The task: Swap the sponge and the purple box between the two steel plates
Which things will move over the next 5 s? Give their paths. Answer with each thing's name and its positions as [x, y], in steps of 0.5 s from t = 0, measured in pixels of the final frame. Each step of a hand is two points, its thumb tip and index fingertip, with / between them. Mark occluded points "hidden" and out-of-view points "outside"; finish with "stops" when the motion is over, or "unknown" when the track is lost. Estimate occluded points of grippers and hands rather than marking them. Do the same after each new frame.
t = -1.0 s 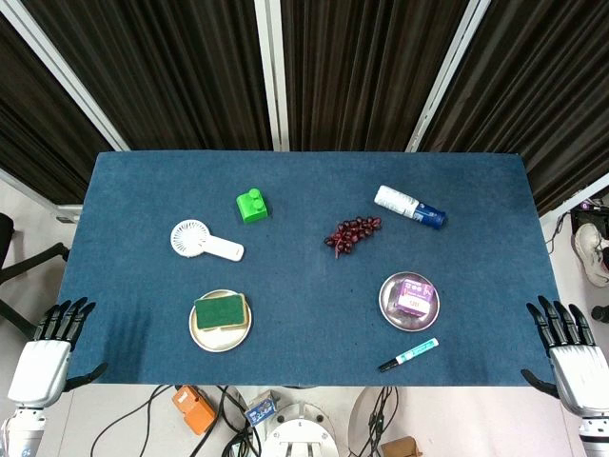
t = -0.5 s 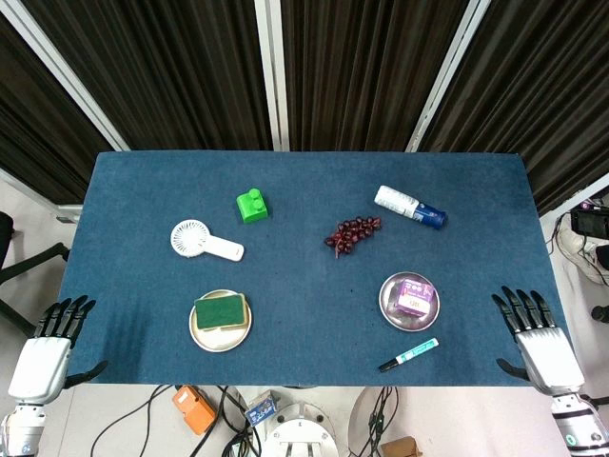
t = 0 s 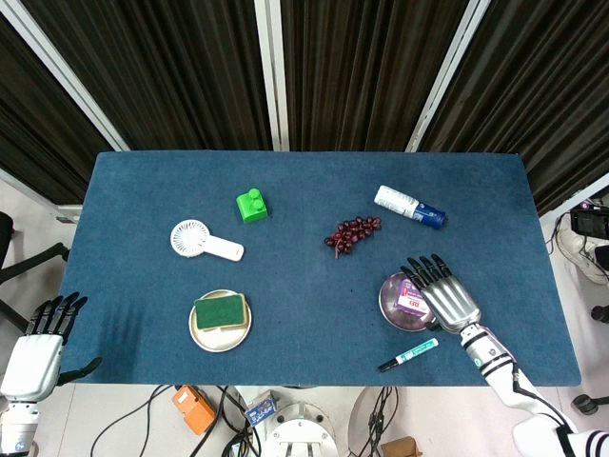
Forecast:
purple box: [415, 297] [416, 301] [391, 285] [333, 276] [314, 273] stops
green and yellow sponge: [221, 311] [221, 311] [221, 311] [221, 311] [221, 311] [221, 311] [221, 311] [224, 312] [299, 320] [317, 325] [317, 325]
left robot hand: [101, 358]/[87, 297] [100, 358]/[85, 298] [101, 358]/[85, 298] [99, 358]/[83, 297] [122, 365]/[115, 302] [187, 347]/[187, 289] [213, 345]/[227, 290] [225, 330]/[228, 294] [294, 336]/[307, 300] [321, 347]/[338, 301] [309, 303]/[322, 258]
right robot hand: [426, 326]/[401, 268] [420, 319]/[406, 277] [392, 302]/[382, 263] [339, 297]/[314, 248] [344, 302]/[315, 247] [476, 340]/[477, 277] [500, 354]/[501, 289] [501, 355]/[501, 289] [500, 352]/[501, 286] [504, 350]/[506, 284] [504, 352]/[506, 285]

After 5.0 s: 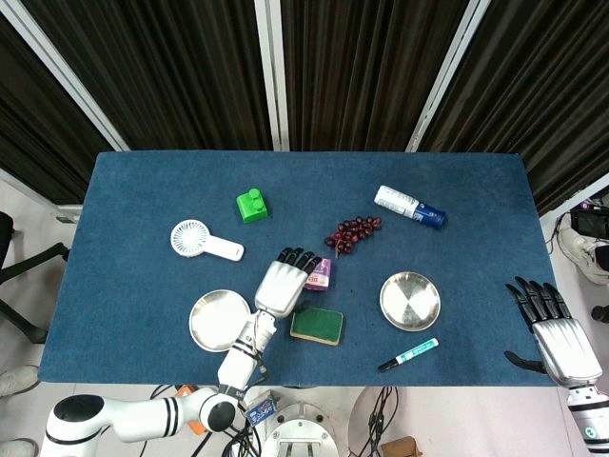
purple box: [314, 273] [314, 273] [318, 273] [276, 288] [220, 312] stops
green and yellow sponge: [317, 325] [317, 325] [317, 325] [317, 325] [317, 325] [317, 325] [317, 325] [320, 325] [352, 300] [399, 296] [407, 295]
left robot hand: [309, 303]/[322, 258] [306, 294]/[314, 253] [310, 292]/[313, 253] [267, 309]/[271, 268] [210, 336]/[215, 292] [200, 345]/[205, 289] [160, 349]/[157, 291] [153, 347]/[147, 290] [149, 346]/[143, 288] [152, 345]/[147, 287] [133, 347]/[122, 289]
right robot hand: [504, 352]/[506, 285] [507, 353]/[509, 285] [508, 351]/[512, 284] [505, 353]/[506, 285] [487, 355]/[482, 289] [422, 353]/[403, 293] [342, 353]/[316, 300] [327, 344]/[310, 302] [359, 319]/[344, 278] [407, 318]/[390, 272] [440, 327]/[426, 268]

